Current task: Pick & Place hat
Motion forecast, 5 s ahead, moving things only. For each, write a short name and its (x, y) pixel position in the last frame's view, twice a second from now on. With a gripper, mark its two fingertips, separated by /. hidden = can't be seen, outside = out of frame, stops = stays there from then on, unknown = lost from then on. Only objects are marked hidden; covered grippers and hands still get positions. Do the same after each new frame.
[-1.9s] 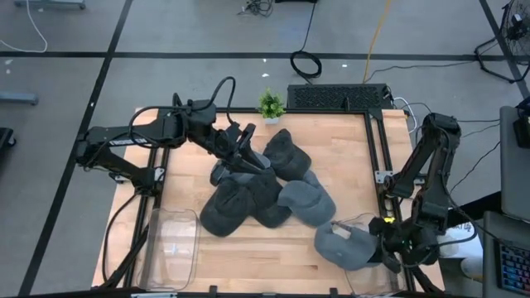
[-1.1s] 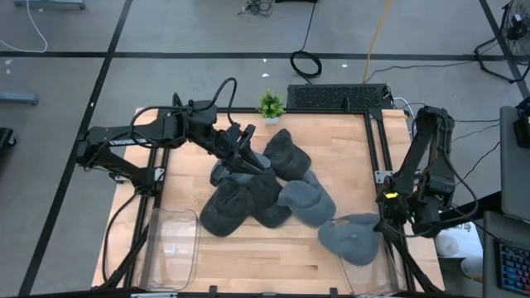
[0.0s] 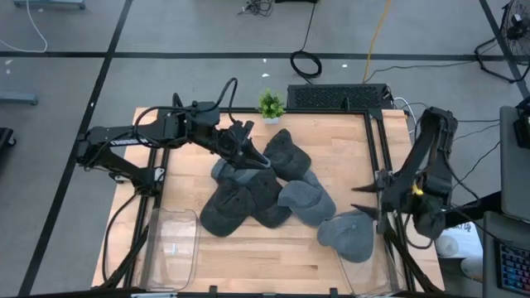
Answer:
gray baseball cap: (348, 234) (348, 235) (350, 245) (357, 260) stops
robot's right gripper: (349, 205)/(350, 193) (338, 210)/(338, 210) (358, 241)/(358, 241) (367, 250)/(367, 250) (348, 249)/(348, 249) (344, 256)/(344, 256) (351, 239)/(351, 239) (360, 268)/(360, 268) (366, 273)/(366, 273) (363, 266)/(363, 266) (356, 268)/(356, 268)

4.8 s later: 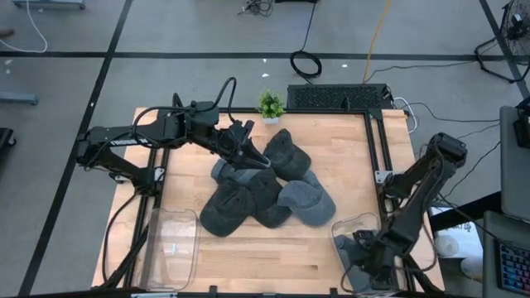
gray baseball cap: (307, 199) (307, 199) (307, 199) (307, 199) (313, 204) (316, 206) (317, 206) (317, 205) (313, 200) (340, 225) (362, 247)
robot's right gripper: (363, 272)/(363, 272) (328, 233)/(327, 231) (300, 190)/(299, 175) (288, 196)/(285, 183) (298, 211)/(293, 200) (297, 196)/(294, 185) (301, 207)/(298, 196) (300, 203)/(300, 202) (305, 192)/(305, 192) (344, 220)/(344, 220) (373, 245)/(373, 245)

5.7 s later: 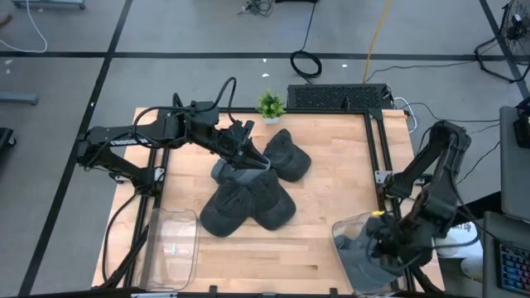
gray baseball cap: (369, 255) (366, 259) (364, 262) stops
robot's right gripper: (373, 257)/(373, 257) (346, 253)/(346, 253) (356, 246)/(356, 246) (361, 253)/(361, 253) (364, 264)/(364, 264) (362, 265)/(362, 264) (359, 261)/(360, 252) (359, 262)/(358, 251) (368, 271)/(368, 270) (362, 280)/(362, 280) (356, 264)/(356, 264)

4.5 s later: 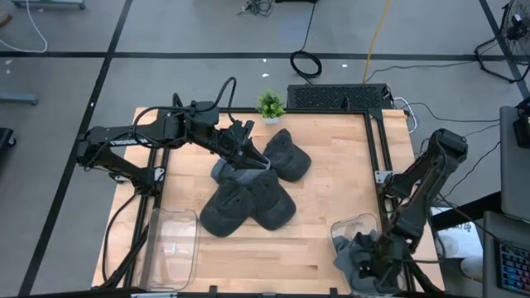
gray baseball cap: (359, 262) (360, 260) (362, 251) (362, 251) (363, 249) (363, 248) hidden hidden hidden hidden hidden
gray baseball cap: (363, 265) (364, 263) (364, 251) stops
clear plastic bin: (364, 256) (366, 254) (369, 248) stops
robot's left gripper: (268, 163)/(266, 167) (268, 163)/(266, 167) (268, 163)/(266, 167) (268, 163)/(266, 167) (268, 163)/(266, 167) (268, 163)/(266, 167) (268, 163)/(266, 167) (268, 163)/(266, 167) (264, 150)/(265, 154) (206, 148)/(211, 150) (211, 167)/(221, 168)
robot's right gripper: (362, 280)/(362, 280) (356, 264)/(356, 264) (355, 258)/(355, 258) (359, 259)/(359, 259) (354, 254)/(354, 254) (350, 268)/(350, 268) (310, 227)/(310, 227) (304, 217)/(302, 206) (304, 220)/(302, 204) (308, 217)/(306, 201) (309, 218)/(306, 202)

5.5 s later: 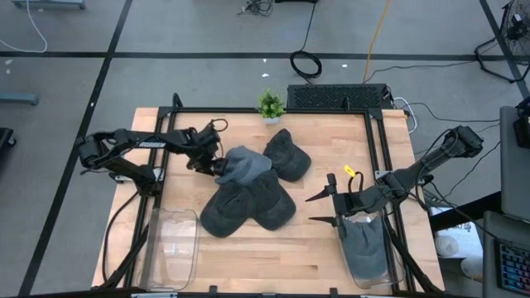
gray baseball cap: (243, 166) (255, 167) (256, 166) (256, 165) (257, 165) (259, 164) (263, 164) (266, 163) (282, 166) (284, 167) (278, 171)
black baseball cap: (287, 156) (293, 157) (293, 157) (294, 157) (294, 157) (296, 157) (299, 157) (302, 157) (316, 159) (319, 161) (319, 161)
black baseball cap: (270, 200) (276, 204) (276, 204) (276, 204) (276, 204) (276, 205) (277, 206) (277, 207) (280, 210) (280, 216) (277, 224)
robot's left gripper: (215, 175)/(224, 176) (253, 173)/(255, 175) (239, 179)/(246, 181) (220, 169)/(229, 171) (226, 172)/(234, 172) (244, 172)/(248, 172) (239, 165)/(245, 164) (245, 168)/(251, 167) (269, 169)/(271, 170) (273, 171)/(276, 173) (277, 176)/(277, 176)

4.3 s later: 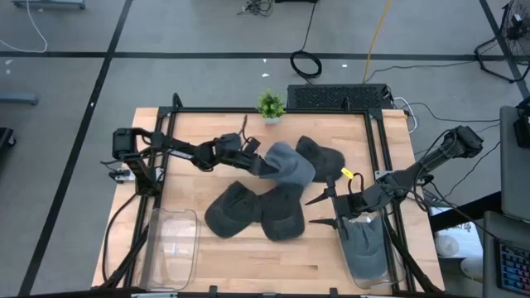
gray baseball cap: (287, 165) (281, 169) (274, 176) (269, 177) (272, 171) (275, 184) (280, 188) (287, 181) (282, 186) (285, 168) (289, 145)
black baseball cap: (281, 213) (278, 221) (276, 232) (275, 247) stops
robot's left gripper: (276, 169)/(278, 172) (277, 172)/(277, 172) (268, 184)/(268, 184) (267, 167)/(267, 167) (269, 168)/(269, 168) (270, 174)/(270, 174) (270, 174)/(270, 175) (274, 157)/(273, 162) (275, 153)/(272, 167) (255, 138)/(256, 149) (266, 151)/(270, 160)
robot's right gripper: (309, 221)/(305, 206) (309, 221)/(305, 206) (310, 223)/(307, 209) (293, 212)/(293, 199) (293, 197)/(295, 187) (291, 186)/(295, 177) (300, 188)/(300, 188) (307, 185)/(307, 185) (298, 195)/(298, 195) (305, 189)/(305, 189) (309, 158)/(309, 158)

